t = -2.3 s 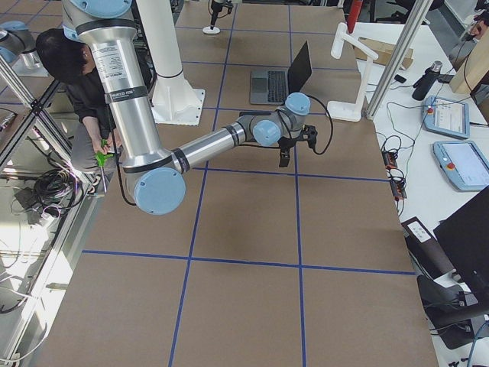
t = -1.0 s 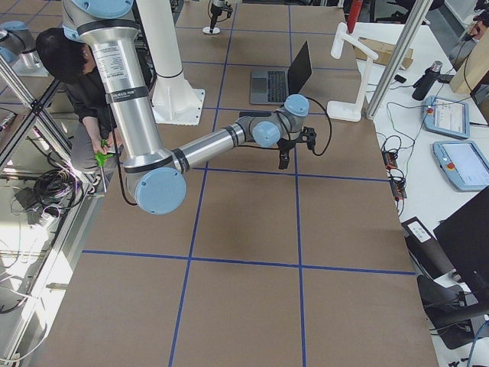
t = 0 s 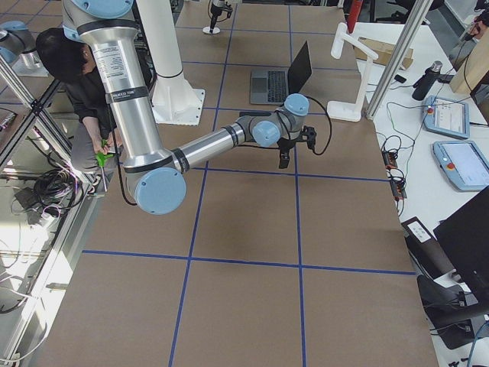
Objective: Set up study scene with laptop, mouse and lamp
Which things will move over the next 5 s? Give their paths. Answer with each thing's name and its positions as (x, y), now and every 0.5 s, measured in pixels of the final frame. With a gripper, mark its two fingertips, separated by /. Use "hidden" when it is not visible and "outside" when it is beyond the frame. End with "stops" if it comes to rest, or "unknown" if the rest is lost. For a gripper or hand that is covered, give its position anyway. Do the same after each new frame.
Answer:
white computer mouse: (211, 31) (211, 32) (210, 34) (212, 43) (220, 57) (232, 74) (244, 93) (253, 111) (254, 116) (254, 120) (254, 121)
robot's left gripper: (211, 28)/(209, 34) (211, 29)/(210, 33) (210, 33)/(209, 37) (209, 41)/(210, 45) (219, 55)/(221, 60) (232, 71)/(234, 77) (243, 92)/(246, 98) (253, 109)/(256, 117) (255, 114)/(256, 122) stops

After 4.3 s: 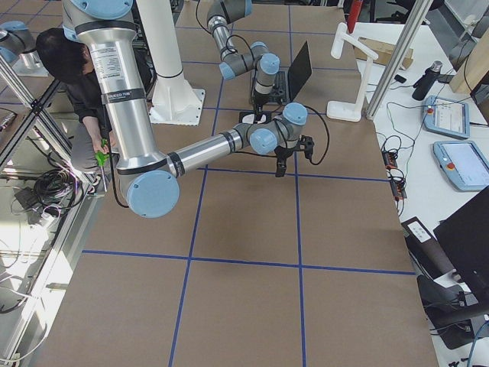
robot's left gripper: (254, 116)/(254, 124) (254, 116)/(255, 126) (257, 110)/(259, 121) (261, 83)/(262, 92) (259, 54)/(258, 62) (273, 22)/(271, 30) outside/(277, 3) outside stops
robot's right gripper: (278, 158)/(278, 176) (278, 159)/(278, 177) (279, 159)/(279, 177) (284, 161)/(284, 178) (289, 167)/(288, 185) (295, 176)/(295, 195) (289, 201)/(290, 224) (272, 228)/(270, 254) (261, 239)/(257, 265) (263, 233)/(257, 259) (264, 230)/(258, 256)

